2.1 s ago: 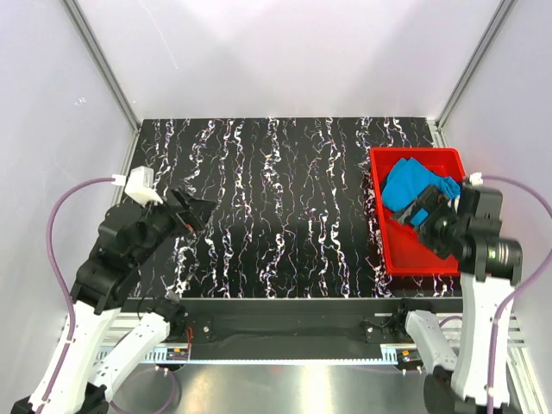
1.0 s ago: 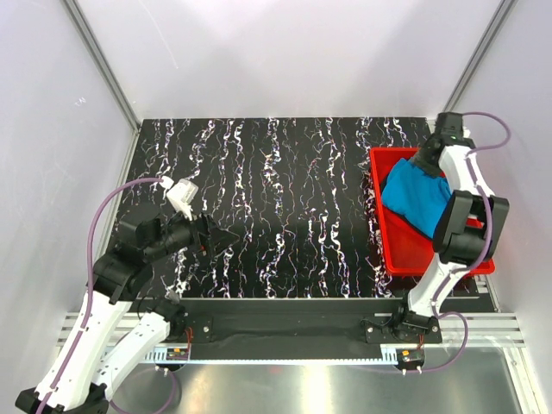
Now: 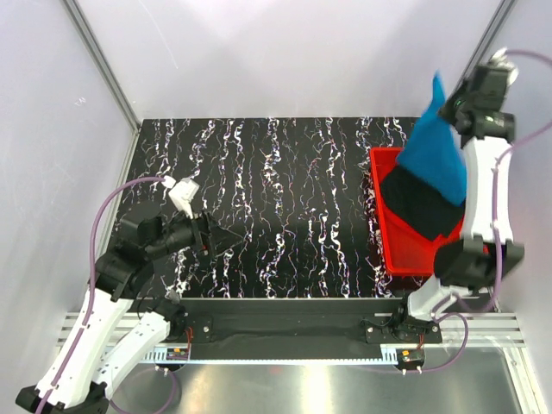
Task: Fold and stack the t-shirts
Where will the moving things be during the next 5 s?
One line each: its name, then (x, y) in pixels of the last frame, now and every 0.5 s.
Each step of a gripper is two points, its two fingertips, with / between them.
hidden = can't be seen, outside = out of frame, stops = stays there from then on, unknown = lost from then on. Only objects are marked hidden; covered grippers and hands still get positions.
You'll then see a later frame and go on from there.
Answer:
blue t-shirt: (436, 152) (350, 63) (300, 192) (289, 220) (259, 204) (208, 173) (225, 169) (249, 252) (255, 252) (280, 232) (321, 197)
robot's left gripper: (226, 230)/(242, 237) (204, 223)/(221, 231) (186, 212)/(206, 218) (202, 219)/(219, 221) (194, 222)/(211, 225) (163, 222)/(181, 225) (148, 221)/(170, 223) (184, 209)/(209, 209) (245, 222)/(267, 216) (235, 207)/(259, 203) (185, 192)/(216, 191)
robot's right gripper: (443, 110)/(443, 110) outside (306, 123)/(317, 131) (257, 253)/(268, 251) (262, 239)/(262, 239) (218, 104)/(218, 104) (280, 93)/(280, 93) (309, 214)/(309, 214) (337, 230)/(337, 230) (355, 206)/(355, 206) (342, 95)/(342, 95)

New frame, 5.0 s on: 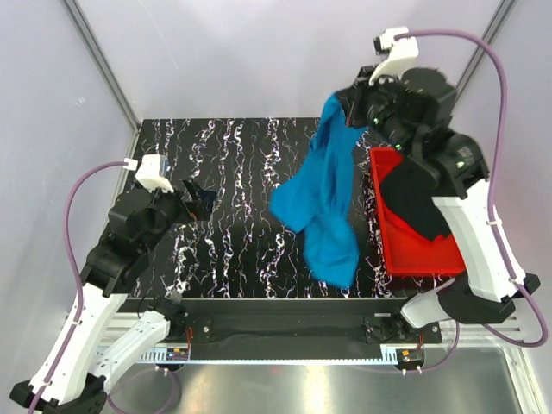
blue t-shirt: (324, 194) (327, 169) (312, 204) (304, 210) (289, 205) (289, 205) (289, 205) (287, 202) (278, 206) (255, 211) (239, 209)
robot's left gripper: (185, 192)/(216, 191) (179, 187)/(210, 193) (153, 186)/(187, 193) (161, 203)/(194, 203) (228, 236)/(252, 235) (279, 237)/(306, 238) (292, 243)/(298, 244) (280, 236)/(280, 236) (247, 218)/(247, 218) (171, 208)/(171, 208) (97, 180)/(97, 180)
robot's right gripper: (338, 92)/(338, 92) (320, 80)/(320, 80) (373, 32)/(373, 32) (221, 93)/(229, 90) (279, 149)/(296, 147) (332, 226)/(347, 228) (330, 235)/(350, 240) (329, 246)/(332, 247) (334, 216)/(334, 216) (350, 190)/(350, 190) (370, 164)/(370, 164)

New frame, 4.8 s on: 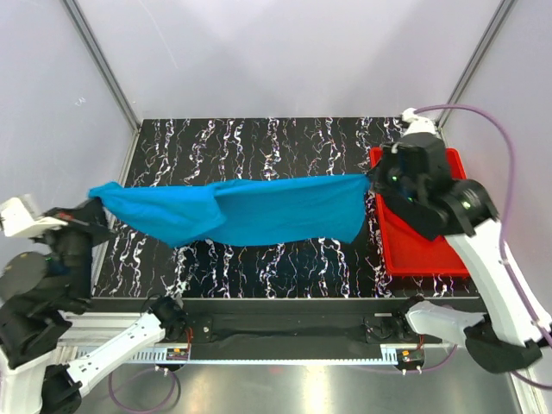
blue t-shirt: (239, 209) (240, 210) (229, 121) (247, 210) (248, 218) (248, 218) (248, 218) (251, 216) (263, 212) stops
robot's left gripper: (100, 195)/(100, 195) (150, 131)/(150, 131) (135, 88)/(135, 88) (170, 229)/(172, 228) (161, 230)/(183, 215) (168, 235)/(189, 222) (169, 236)/(190, 223) (180, 237)/(201, 225) (204, 253)/(222, 243) (224, 295)/(242, 297) (225, 283)/(241, 283)
robot's right gripper: (369, 174)/(369, 174) (341, 141)/(341, 141) (349, 115)/(349, 115) (318, 252)/(330, 252) (330, 232)/(345, 235) (339, 224)/(349, 226) (342, 221)/(344, 222) (352, 202)/(352, 202) (372, 173)/(372, 173) (364, 173)/(364, 173) (360, 181)/(360, 181)

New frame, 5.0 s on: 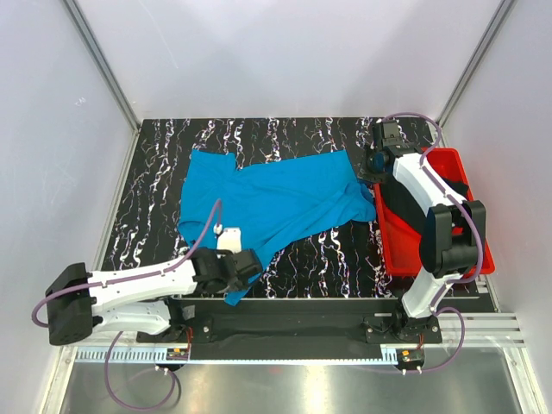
robot's left gripper: (226, 281)/(241, 281) (227, 280)/(244, 280) (242, 273)/(242, 273) (221, 240)/(223, 240) (208, 242)/(215, 239) (210, 262)/(219, 258) (209, 270)/(218, 265) (212, 271)/(217, 268) (216, 259)/(216, 259) (215, 242)/(215, 242) (222, 258)/(223, 257)

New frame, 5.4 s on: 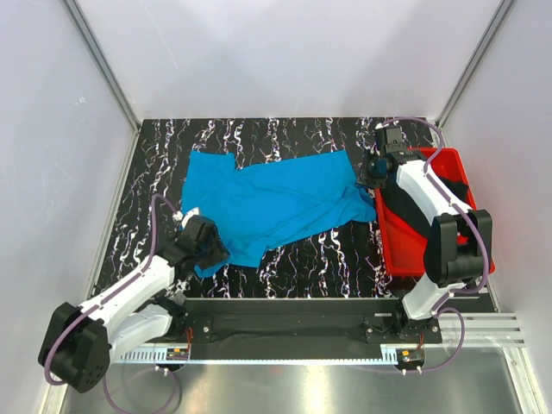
blue t-shirt: (265, 206) (265, 206) (262, 195) (224, 189) (194, 267) (246, 237) (267, 203) (248, 175) (211, 161) (200, 189) (199, 220)
robot's left gripper: (218, 259)/(228, 253) (225, 253)/(225, 253) (194, 187)/(194, 187) (4, 144)/(4, 144) (76, 111)/(76, 111) (203, 131)/(203, 131) (196, 108)/(196, 108) (171, 91)/(171, 91) (26, 54)/(26, 54) outside outside
robot's right gripper: (357, 185)/(357, 185) (357, 185)/(357, 185) (367, 169)/(367, 169) (436, 136)/(436, 136) (416, 150)/(416, 150) (354, 147)/(354, 147) (344, 122)/(344, 122) (354, 116)/(354, 116) (368, 104)/(368, 104) (380, 133)/(380, 133) (382, 131)/(382, 131)

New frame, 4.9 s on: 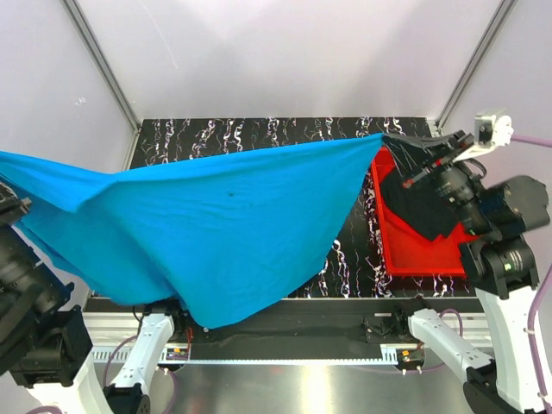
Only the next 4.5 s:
blue t-shirt: (200, 222) (186, 231) (218, 226) (243, 209) (258, 182) (264, 173) (267, 168) stops
robot's left gripper: outside outside (38, 101)/(38, 101) (198, 117)/(198, 117) (197, 89)/(197, 89) (202, 102)/(202, 102) (205, 125)/(205, 125) (199, 127)/(199, 127) (199, 137)/(199, 137) (197, 146)/(198, 145)
robot's right gripper: (385, 132)/(385, 132) (413, 149)/(413, 149) (375, 116)/(375, 116) (342, 141)/(342, 141) (354, 118)/(354, 118) (348, 123)/(348, 123) (354, 111)/(354, 111) (351, 114)/(351, 114) (354, 121)/(354, 121) (353, 125)/(353, 125)

